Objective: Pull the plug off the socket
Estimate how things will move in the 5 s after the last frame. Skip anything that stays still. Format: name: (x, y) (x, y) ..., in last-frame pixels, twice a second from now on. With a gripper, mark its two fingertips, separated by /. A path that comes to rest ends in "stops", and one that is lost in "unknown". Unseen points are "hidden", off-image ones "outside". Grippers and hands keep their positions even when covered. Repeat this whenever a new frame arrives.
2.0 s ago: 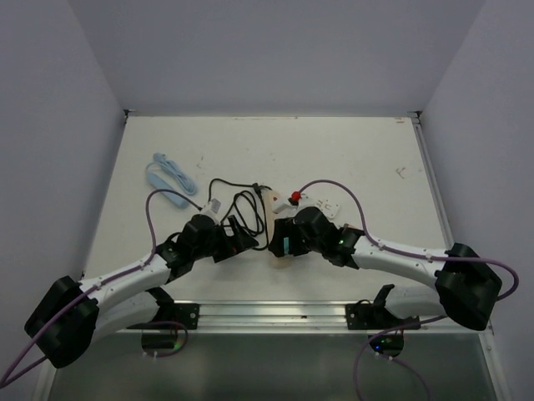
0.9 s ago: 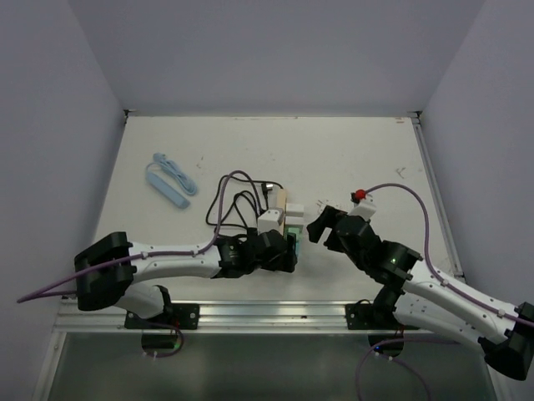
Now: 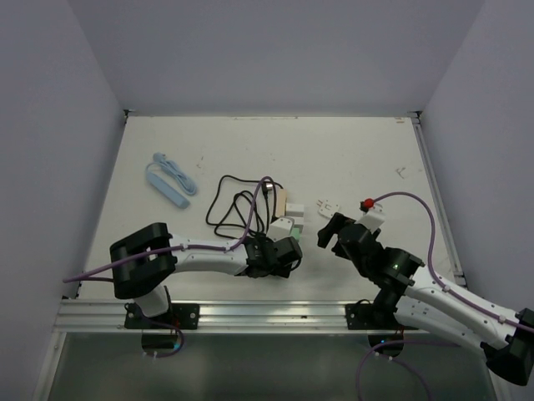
beige power strip with red sockets: (279, 227) (279, 227) (276, 227) (264, 226) (256, 223) (255, 221) (257, 221) (265, 221) (268, 222) (270, 221) (237, 213)
teal plug adapter: hidden hidden (285, 248) (273, 248) (265, 244) (263, 243) (265, 241) (273, 239) (276, 239) (279, 238) (279, 226)
green plug adapter: (294, 234) (294, 234) (288, 235) (276, 233) (267, 229) (266, 228) (268, 226) (276, 223) (279, 224) (281, 223) (249, 213)
white charger plug: (295, 221) (295, 221) (292, 223) (280, 221) (271, 217) (269, 215) (272, 214) (280, 211) (283, 212) (286, 211) (250, 200)
white charger plug: (295, 210) (295, 210) (295, 211) (283, 209) (273, 204) (271, 203) (273, 202) (282, 200) (285, 201) (288, 200) (247, 189)
light blue power strip: (169, 187) (169, 187) (169, 187) (169, 187) (169, 187) (169, 187) (169, 187) (169, 187) (169, 187) (169, 187) (155, 188)
robot's left gripper: (265, 259)/(286, 265) (272, 260)/(284, 263) (265, 259)/(273, 261) (256, 260)/(264, 260) (253, 257)/(260, 257) (252, 256)/(259, 255) (256, 256)/(263, 255) (263, 254)/(269, 252) (265, 256)/(271, 253) (266, 255)/(272, 252) (242, 246)/(249, 241)
robot's right gripper: (320, 232)/(345, 240) (317, 234)/(342, 241) (295, 239)/(316, 243) (270, 243)/(287, 247) (256, 239)/(269, 244) (256, 243)/(262, 245) (260, 241)/(266, 244) (268, 238)/(274, 240) (272, 238)/(277, 242) (274, 236)/(279, 240) (275, 221)/(281, 224)

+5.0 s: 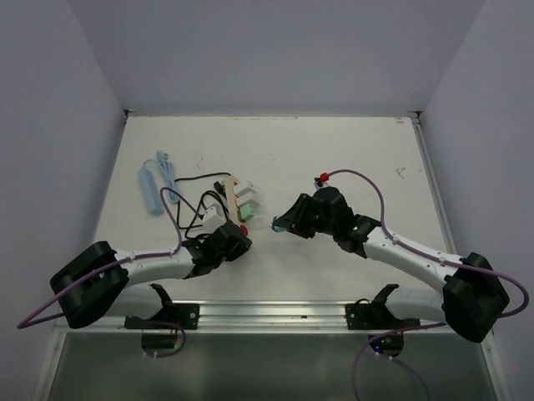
beige power strip with red sockets: (234, 212) (234, 214) (238, 216) (241, 217) (244, 217) (245, 217) (247, 219) (247, 222) (249, 230) (250, 230) (253, 231)
teal plug adapter: (279, 225) (305, 226) (314, 227) (316, 227) (318, 227) (319, 227) (319, 227) (319, 227) hidden hidden hidden
green plug adapter: (246, 212) (245, 215) (249, 217) (252, 217) (254, 217) (255, 218) (257, 220) (257, 225) (259, 231) (259, 233) (262, 234)
white charger plug: (247, 200) (247, 202) (251, 204) (254, 205) (257, 205) (258, 206) (259, 207) (259, 211) (260, 217) (261, 218) (264, 219)
white charger plug: (244, 188) (244, 191) (250, 192) (254, 193) (257, 193) (258, 194) (259, 196) (259, 199) (259, 206) (260, 207) (264, 208)
robot's left gripper: (242, 246)/(249, 241) (239, 248)/(245, 244) (242, 249)/(249, 246) (244, 249)/(251, 247) (246, 249)/(253, 247) (247, 250)/(254, 248) (248, 249)/(255, 248) (244, 249)/(262, 244) (246, 248)/(263, 243) (251, 249)/(259, 247) (253, 250)/(260, 248)
robot's right gripper: (276, 222)/(282, 226) (308, 221)/(314, 225) (307, 223)/(312, 226) (311, 215)/(329, 227) (289, 216)/(306, 225) (252, 206)/(268, 214) (250, 217)/(256, 220) (252, 220)/(257, 222) (252, 234)/(258, 235) stops

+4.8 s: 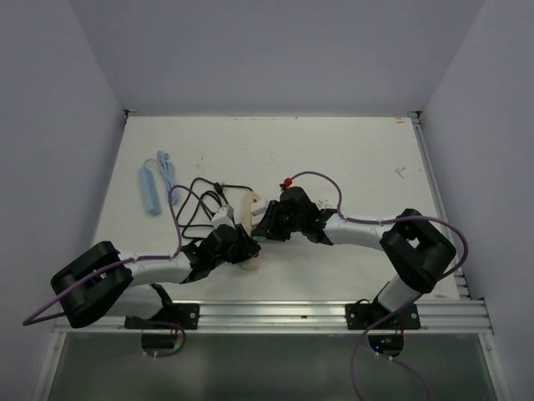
beige power strip with red sockets: (250, 231) (259, 232) (262, 231) (264, 228) (264, 230) (265, 225) (249, 225) (241, 224) (241, 225) (244, 226) (247, 227)
green plug adapter: (259, 234) (269, 236) (270, 233) (273, 229) (272, 231) (274, 226) (288, 215) (303, 202) (338, 195) (346, 197) (346, 200)
white charger plug: (261, 219) (270, 221) (273, 219) (276, 215) (275, 216) (277, 212) (260, 212) (253, 213) (254, 215) (257, 217) (260, 218)
white charger plug: (261, 207) (271, 209) (274, 207) (277, 203) (276, 205) (277, 200) (256, 200) (249, 200) (252, 202) (256, 203) (260, 205)
robot's left gripper: (251, 249)/(259, 247) (259, 251)/(265, 248) (260, 250)/(267, 247) (263, 246)/(270, 242) (262, 247)/(269, 243) (264, 244)/(271, 240) (262, 245)/(269, 241) (247, 242)/(254, 238) (244, 245)/(251, 242) (245, 246)/(253, 243) (248, 246)/(255, 244)
robot's right gripper: (253, 233)/(259, 235) (264, 234)/(269, 237) (265, 232)/(271, 235) (269, 227)/(275, 230) (268, 228)/(274, 231) (269, 223)/(276, 226) (274, 222)/(280, 225) (292, 202)/(297, 206) (348, 186)/(351, 192) (339, 191)/(345, 200) (346, 187)/(360, 204)

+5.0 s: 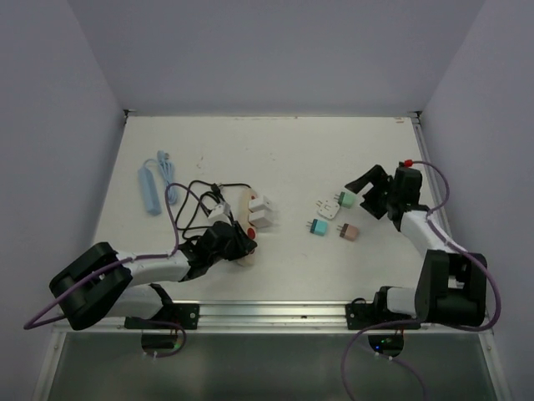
beige power strip with red sockets: (247, 227) (250, 227) (250, 228) (250, 229) (250, 229) (252, 232) (255, 234) (257, 235) (260, 237) (263, 238) (265, 240)
white charger plug: (260, 218) (264, 219) (264, 220) (264, 220) (264, 221) (265, 224) (268, 226) (270, 227) (272, 228) (275, 230) (278, 231)
white charger plug: (260, 205) (264, 206) (264, 206) (264, 207) (264, 207) (265, 210) (267, 211) (269, 213) (271, 214) (275, 216) (278, 217)
robot's left gripper: (248, 246)/(256, 244) (251, 247)/(259, 245) (251, 248)/(259, 246) (252, 248)/(259, 246) (252, 248)/(259, 246) (250, 248)/(264, 245) (257, 246)/(265, 244) (257, 247)/(265, 245) (258, 250)/(266, 247) (263, 251)/(270, 248) (262, 253)/(269, 251)
robot's right gripper: (346, 186)/(361, 203) (295, 205)/(313, 214) (265, 213)/(285, 222) (259, 215)/(278, 224) (258, 215)/(271, 221) (259, 218)/(271, 224) (261, 220)/(274, 225) (263, 221)/(275, 226) (266, 224)/(278, 229) (271, 224)/(284, 229) (273, 227)/(284, 232)

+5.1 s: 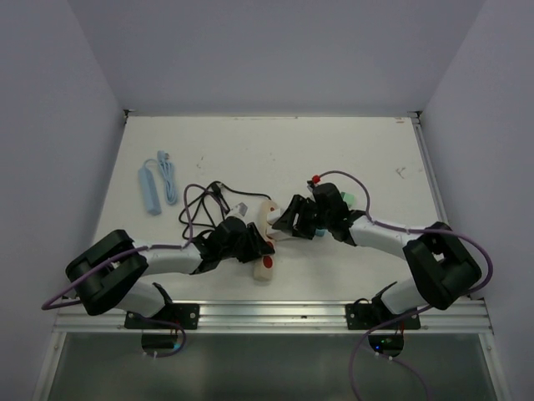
beige power strip with red sockets: (265, 240) (267, 239) (258, 235) (251, 232) (251, 233) (252, 233) (251, 233) (251, 234) (252, 234) stops
white charger plug: (279, 231) (279, 230) (289, 219) (296, 210) hidden hidden hidden (364, 217) (363, 219) hidden hidden
white charger plug: (279, 217) (279, 216) (267, 211) (258, 208) (260, 208) (261, 209) (260, 209) (259, 210) (260, 210) (264, 211) (267, 212)
robot's left gripper: (264, 253)/(271, 250) (266, 252)/(273, 249) (254, 247)/(260, 243) (253, 246)/(260, 242) (254, 246)/(261, 243) (254, 246)/(261, 243) (254, 246)/(260, 243) (253, 247)/(260, 244) (253, 247)/(260, 244) (255, 248)/(262, 246) (257, 249)/(264, 247)
robot's right gripper: (275, 226)/(286, 232) (275, 224)/(288, 229) (288, 212)/(298, 218) (321, 196)/(335, 202) (371, 194)/(386, 202) (367, 194)/(383, 202) (363, 200)/(378, 207) (357, 205)/(377, 213) (336, 198)/(357, 207) (281, 201)/(301, 208) (261, 208)/(281, 213)

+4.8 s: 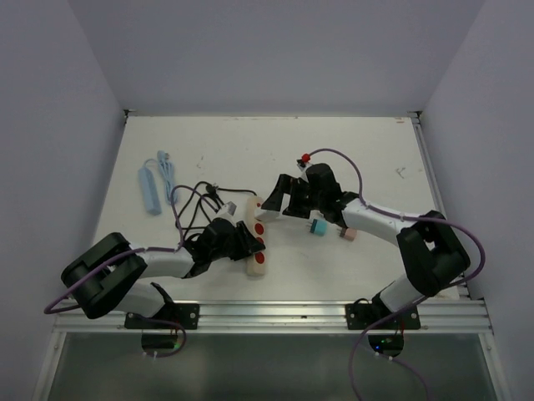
beige power strip with red sockets: (255, 236) (256, 236) (257, 237) (258, 245) (259, 247) (259, 248) (260, 251) (265, 249) (263, 251) stops
white charger plug: (267, 212) (268, 213) (269, 215) (270, 222) (271, 225) (272, 226) (275, 229) (279, 227) (280, 226) (289, 205) (310, 183)
robot's right gripper: (263, 206)/(283, 212) (259, 208)/(277, 212) (262, 211)/(274, 214) (263, 218)/(275, 221) (262, 221)/(274, 223) (264, 222)/(276, 225) (269, 224)/(280, 227) (273, 222)/(286, 225) (277, 223)/(287, 228) (286, 201)/(298, 205) (305, 180)/(321, 181)

